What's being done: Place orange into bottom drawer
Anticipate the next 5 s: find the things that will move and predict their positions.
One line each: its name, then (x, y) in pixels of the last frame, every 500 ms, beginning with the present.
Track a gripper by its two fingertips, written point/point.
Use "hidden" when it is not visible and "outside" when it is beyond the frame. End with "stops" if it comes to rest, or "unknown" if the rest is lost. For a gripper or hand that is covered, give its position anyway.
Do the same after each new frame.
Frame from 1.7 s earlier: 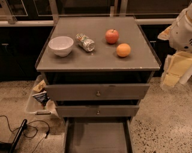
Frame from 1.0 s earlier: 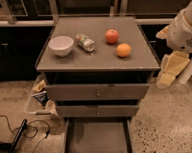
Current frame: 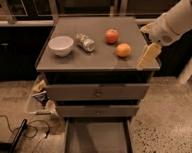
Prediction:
robot gripper: (139, 68)/(140, 30) (135, 66)/(139, 30) (131, 63)/(137, 31) (128, 62)/(134, 32) (125, 61)/(131, 34) (122, 60)/(127, 35) (120, 58)/(124, 40) (119, 55)/(121, 44) (119, 55)/(121, 44) (119, 55)/(121, 43) (122, 55)/(124, 42)

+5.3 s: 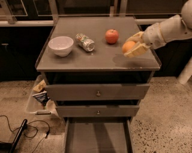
orange: (130, 49) (138, 56) (143, 74) (136, 93) (133, 99) (123, 110) (112, 127) (113, 131) (114, 134) (113, 135) (112, 135)
robot gripper: (125, 55)/(126, 42) (132, 65)/(134, 47) (136, 83)/(139, 64) (130, 100)/(132, 84) (128, 106)/(130, 91) (119, 117)/(120, 103) (109, 134)/(110, 120) (109, 137)/(111, 124) (110, 141)/(112, 128) (110, 141)/(112, 129) (108, 141)/(111, 129)

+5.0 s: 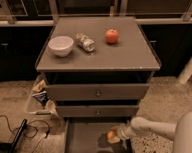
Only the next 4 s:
orange: (112, 135) (111, 132) (111, 130) (108, 130) (106, 131) (105, 132) stops
robot gripper: (108, 141)/(111, 129) (108, 138)/(111, 127) (107, 135)/(110, 125) (105, 135)/(107, 126) (103, 137)/(106, 126) (102, 137)/(105, 126) stops

